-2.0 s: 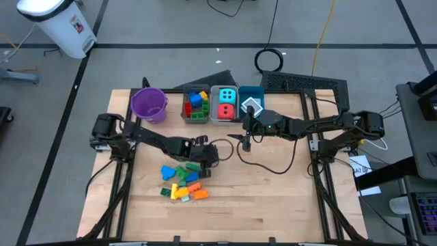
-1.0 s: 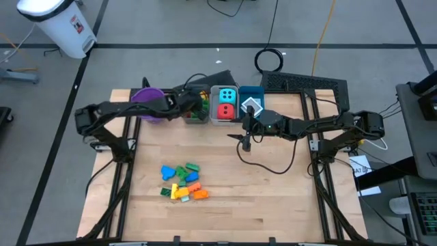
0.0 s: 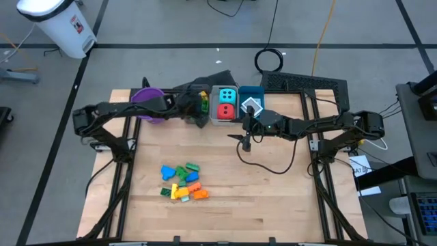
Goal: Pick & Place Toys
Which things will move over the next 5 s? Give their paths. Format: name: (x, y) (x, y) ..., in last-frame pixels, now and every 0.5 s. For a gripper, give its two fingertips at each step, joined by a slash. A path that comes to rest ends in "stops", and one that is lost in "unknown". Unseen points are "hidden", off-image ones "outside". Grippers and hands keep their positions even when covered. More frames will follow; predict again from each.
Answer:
long dark green brick: (193, 167) (193, 167) (193, 167) (193, 167) hidden hidden hidden hidden (195, 109) stops
robot's left gripper: (199, 108)/(205, 114) (199, 147)/(202, 156) (191, 163)/(193, 173) (193, 160)/(194, 169) (194, 155)/(196, 162) (202, 136)/(204, 139) (193, 105)/(196, 107) (194, 102)/(201, 108) (192, 129)/(197, 136) (174, 164)/(178, 173) (161, 167)/(167, 177)

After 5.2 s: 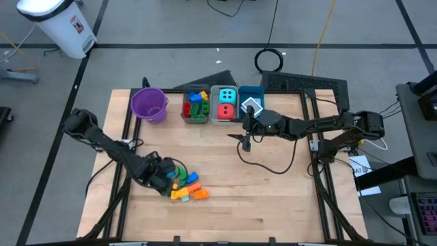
bright blue T-shaped block: (167, 172) hidden hidden hidden hidden hidden (199, 89) (201, 94) stops
robot's left gripper: (164, 167)/(169, 179) (166, 167)/(168, 178) (167, 171)/(169, 177) (172, 166)/(174, 173) (192, 142)/(194, 148) (197, 93)/(202, 97) (199, 84)/(204, 87) (197, 85)/(208, 92) (197, 133)/(204, 144) (197, 170)/(199, 186) (192, 184)/(194, 199)

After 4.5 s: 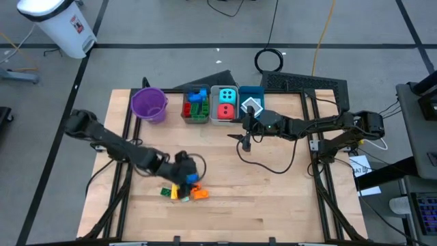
coral toy brick: (195, 187) (196, 186) (197, 182) (199, 164) (201, 147) (202, 136) hidden hidden hidden (193, 94) (193, 94)
small blue block: (192, 178) (194, 175) (196, 172) (196, 170) (197, 168) stops
robot's left gripper: (197, 170)/(199, 186) (192, 184)/(194, 199) (191, 177)/(194, 190) (195, 176)/(196, 180) (203, 163)/(205, 167) (196, 115)/(200, 117) (189, 93)/(193, 94) (185, 89)/(193, 92) (192, 98)/(203, 105) (206, 125)/(213, 137) (207, 159)/(211, 174)

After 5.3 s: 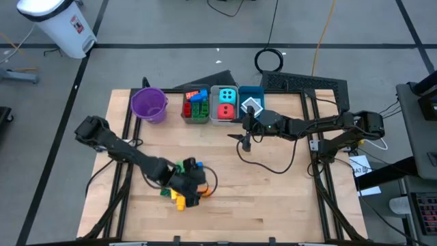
orange toy block: (203, 193) (203, 193) (203, 193) (204, 194) (209, 174) hidden hidden hidden (188, 90) stops
robot's left gripper: (205, 175)/(207, 191) (204, 189)/(204, 205) (205, 185)/(205, 200) (206, 190)/(206, 196) (210, 171)/(211, 177) (196, 111)/(200, 115) (186, 86)/(191, 87) (187, 89)/(193, 91) (191, 91)/(197, 95) (201, 131)/(204, 137) (197, 155)/(198, 161)

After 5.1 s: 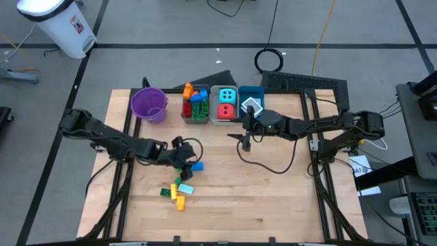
small blue block: (197, 167) (197, 167) (197, 167) (197, 148) (198, 129) (198, 113) hidden hidden hidden (191, 111) (191, 111)
robot's left gripper: (196, 156)/(198, 162) (201, 153)/(203, 161) (201, 159)/(204, 170) (199, 163)/(200, 173) (206, 157)/(207, 162) (196, 105)/(200, 108) (190, 103)/(195, 105) (188, 104)/(198, 109) (196, 114)/(206, 122) (186, 152)/(190, 165) (179, 155)/(180, 169)

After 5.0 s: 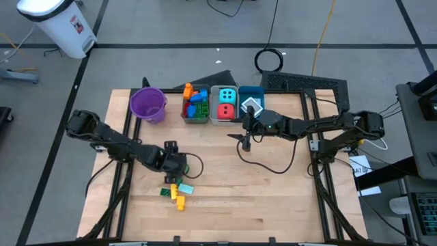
green stepped block: (182, 167) (185, 166) (188, 164) (190, 165) (195, 161) (202, 122) (203, 107) stops
robot's left gripper: (179, 155)/(180, 169) (189, 154)/(190, 167) (188, 156)/(189, 169) (189, 159)/(191, 171) (194, 159)/(196, 165) (203, 121)/(207, 127) (200, 104)/(206, 107) (197, 102)/(207, 108) (191, 100)/(203, 108) (190, 144)/(198, 157) (175, 175)/(184, 189)

